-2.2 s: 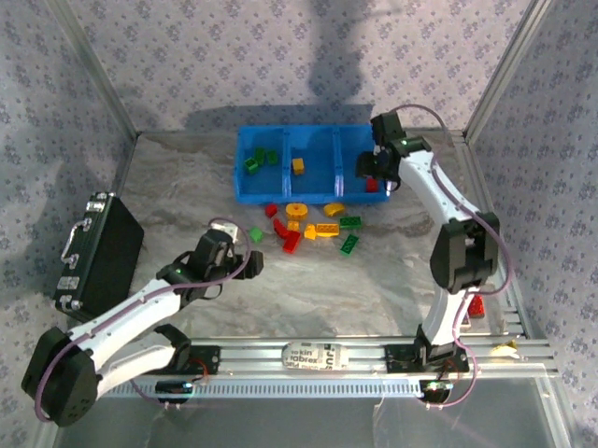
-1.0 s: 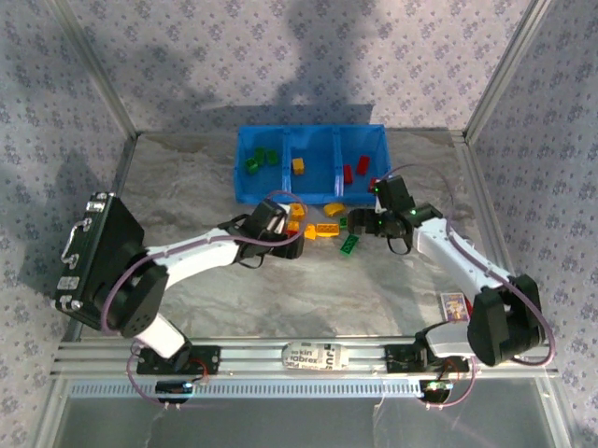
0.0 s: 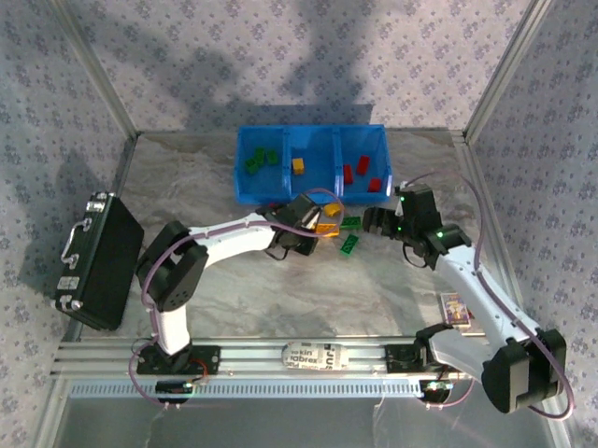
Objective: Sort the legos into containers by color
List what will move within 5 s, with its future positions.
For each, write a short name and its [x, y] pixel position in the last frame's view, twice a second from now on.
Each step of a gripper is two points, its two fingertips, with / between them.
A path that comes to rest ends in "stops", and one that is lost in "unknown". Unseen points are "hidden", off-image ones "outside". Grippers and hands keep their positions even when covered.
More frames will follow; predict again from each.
long green brick: [349, 244] [349, 244] [349, 244] [349, 244] [349, 244] [349, 244] [349, 244] [349, 244] [339, 238] [315, 213] [290, 188]
robot's left gripper: [301, 240]/[309, 244] [343, 194]/[351, 198] [335, 169]/[358, 180] [323, 194]/[340, 209] [324, 188]/[341, 204] [247, 235]/[273, 251] [233, 261]/[261, 271] [229, 264]/[258, 271] [222, 263]/[253, 265] [217, 272]/[245, 266] [220, 277]/[248, 271]
robot's right gripper: [370, 218]/[401, 223] [374, 222]/[404, 229] [375, 228]/[404, 235] [375, 230]/[405, 237] [370, 242]/[400, 250] [368, 243]/[398, 250] [340, 236]/[368, 238] [339, 244]/[362, 245] [335, 237]/[345, 237] [270, 177]/[281, 175] [260, 186]/[291, 178]

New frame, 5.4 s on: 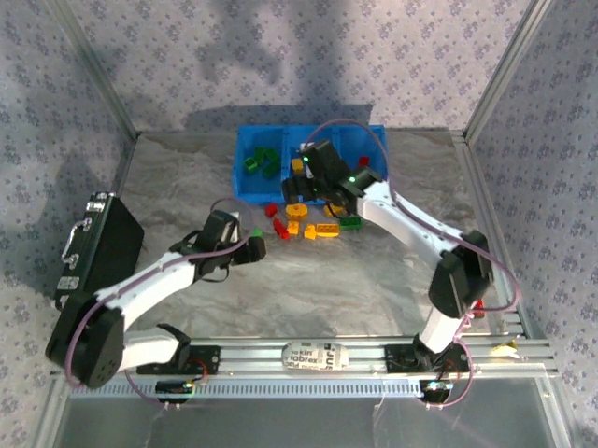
small green brick: [255, 234] hidden hidden hidden hidden hidden [266, 189] stops
robot's left gripper: [237, 253]/[260, 249] [249, 228]/[267, 226] [249, 230]/[266, 230] [256, 228]/[265, 227] [255, 175]/[266, 174] [235, 202]/[260, 203] [233, 229]/[259, 228] [222, 241]/[248, 238] [221, 244]/[247, 241] [221, 245]/[247, 241] [226, 248]/[253, 247]
robot's right gripper: [291, 189]/[323, 181] [333, 201]/[366, 200] [344, 208]/[375, 209] [347, 208]/[378, 210] [343, 208]/[373, 210] [342, 215]/[373, 216] [316, 226]/[342, 220] [315, 231]/[335, 218] [317, 242]/[333, 227] [326, 237]/[333, 231] [309, 160]/[327, 151]

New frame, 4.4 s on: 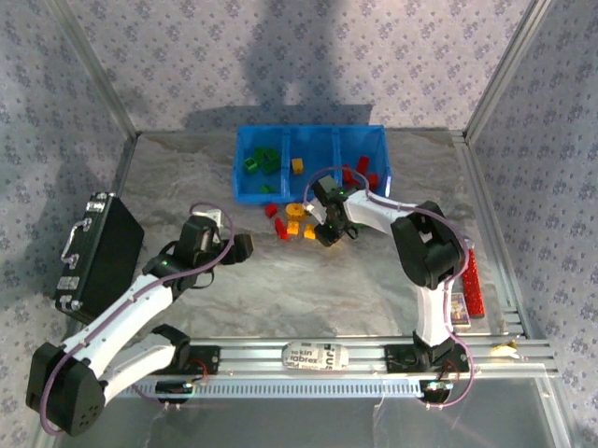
small yellow brick: [310, 231] [310, 231] [310, 231] [310, 231] [310, 231] [310, 231] hidden hidden [300, 177] stops
long yellow brick: [329, 233] hidden hidden [310, 164] [310, 164] [310, 164] hidden hidden [311, 164] stops
robot's left gripper: [221, 245]/[247, 242] [225, 248]/[252, 245] [224, 248]/[251, 246] [226, 249]/[253, 248] [224, 251]/[251, 249] [224, 252]/[250, 250] [223, 251]/[250, 249] [222, 252]/[249, 250] [243, 202]/[271, 200] [274, 173]/[297, 173] [282, 174]/[288, 174]
robot's right gripper: [325, 240]/[333, 233] [315, 170]/[325, 165] [301, 201]/[324, 188] [304, 226]/[326, 213] [303, 234]/[322, 224] [304, 234]/[315, 228] [305, 216]/[313, 210] [306, 177]/[328, 167] [329, 171]/[350, 166] [334, 170]/[350, 169] [332, 177]/[340, 177]

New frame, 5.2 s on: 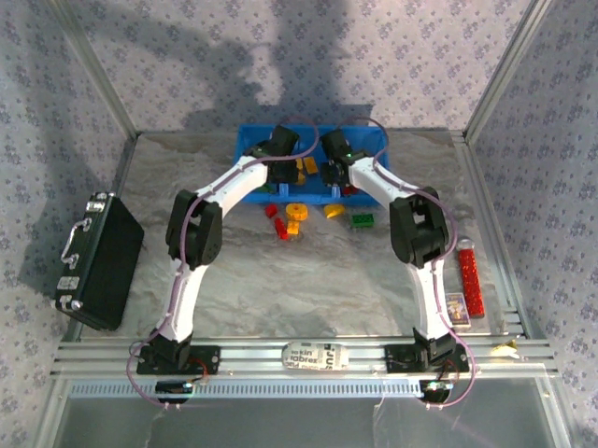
blue three-compartment bin: [311, 164] [308, 188] [307, 203] [308, 194] [310, 185] stops
small green brick: hidden [245, 184] [241, 202] hidden hidden hidden hidden [248, 180] stops
green brick: hidden [255, 175] [252, 190] hidden hidden hidden hidden [259, 171] stops
small yellow brick: [298, 165] [294, 187] [293, 203] [294, 194] [296, 185] stops
small red brick: [270, 210] [268, 234] [263, 253] stops
curved red brick: [280, 229] [275, 242] [271, 260] stops
long red brick: [349, 189] [348, 209] hidden hidden hidden hidden hidden [351, 207] hidden hidden hidden
small green brick: [266, 189] [263, 211] hidden hidden hidden hidden hidden [263, 208] stops
long green brick: [363, 220] [363, 236] [363, 259] stops
round yellow brick: [296, 211] [295, 237] [292, 258] stops
small yellow brick: [292, 228] [288, 250] [283, 270] stops
small yellow brick: [299, 177] [296, 201] [294, 217] [295, 208] [297, 199] stops
long yellow brick: [310, 165] [307, 188] [306, 203] [308, 194] [310, 185] stops
curved yellow brick: [334, 210] [333, 234] [333, 253] stops
robot's left gripper: [282, 176]/[289, 176] [277, 203]/[284, 203] [274, 216]/[282, 217] [278, 194]/[288, 194] [257, 194]/[284, 196] [240, 252]/[265, 253] [236, 253]/[262, 254] [236, 255]/[261, 255] [235, 253]/[261, 253] stops
robot's right gripper: [331, 178]/[339, 178] [329, 204]/[337, 203] [330, 219]/[338, 218] [331, 198]/[343, 197] [329, 212]/[354, 208] [322, 258]/[347, 249] [324, 262]/[345, 251] [323, 263]/[345, 250] [323, 262]/[341, 250] [322, 262]/[343, 248] [324, 255]/[335, 246]

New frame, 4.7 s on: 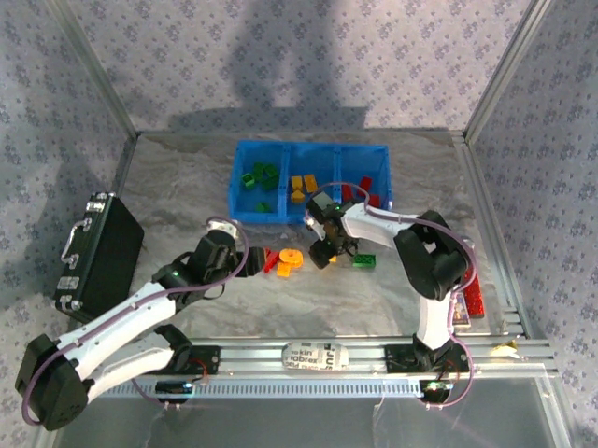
small yellow brick: [283, 270] [283, 270] [283, 270] [283, 270] hidden hidden hidden [309, 218] [318, 237] hidden hidden
curved yellow brick: [331, 255] [333, 252] hidden hidden hidden hidden [322, 195] [322, 195] [322, 195] [322, 195] hidden
robot's left gripper: [234, 252]/[260, 253] [233, 251]/[259, 251] [246, 256]/[272, 260] [271, 266]/[287, 270] [276, 266]/[294, 271] [283, 263]/[291, 265] [290, 243]/[298, 245] [290, 192]/[313, 198] [289, 223]/[312, 231] [305, 231]/[326, 238] [313, 230]/[328, 236]
robot's right gripper: [322, 261]/[342, 246] [325, 252]/[332, 246] [305, 184]/[321, 176] [311, 200]/[336, 187] [332, 218]/[359, 208] [336, 221]/[363, 213] [342, 218]/[369, 210] [345, 223]/[372, 216] [347, 231]/[372, 225] stops

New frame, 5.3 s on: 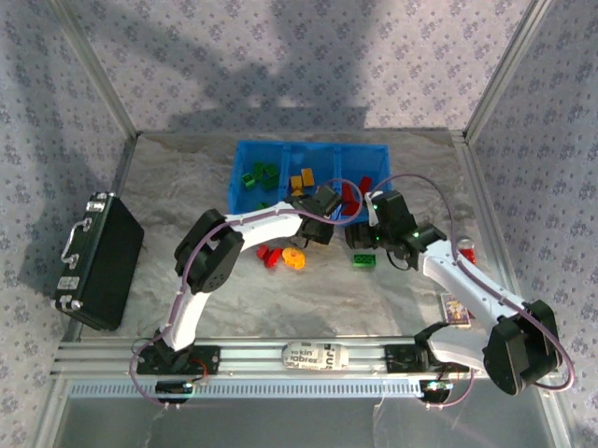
small yellow brick: [318, 238] hidden hidden hidden [306, 194] [306, 194] [306, 194] [306, 194] [306, 194] [306, 194] hidden
robot's left gripper: [316, 232]/[324, 236] [313, 234]/[320, 237] [305, 189]/[316, 192] [290, 214]/[314, 222] [277, 245]/[301, 252] [279, 250]/[304, 257] [285, 252]/[310, 259] [283, 254]/[308, 261] [286, 257]/[308, 264] [290, 254]/[307, 260] [300, 184]/[322, 189]

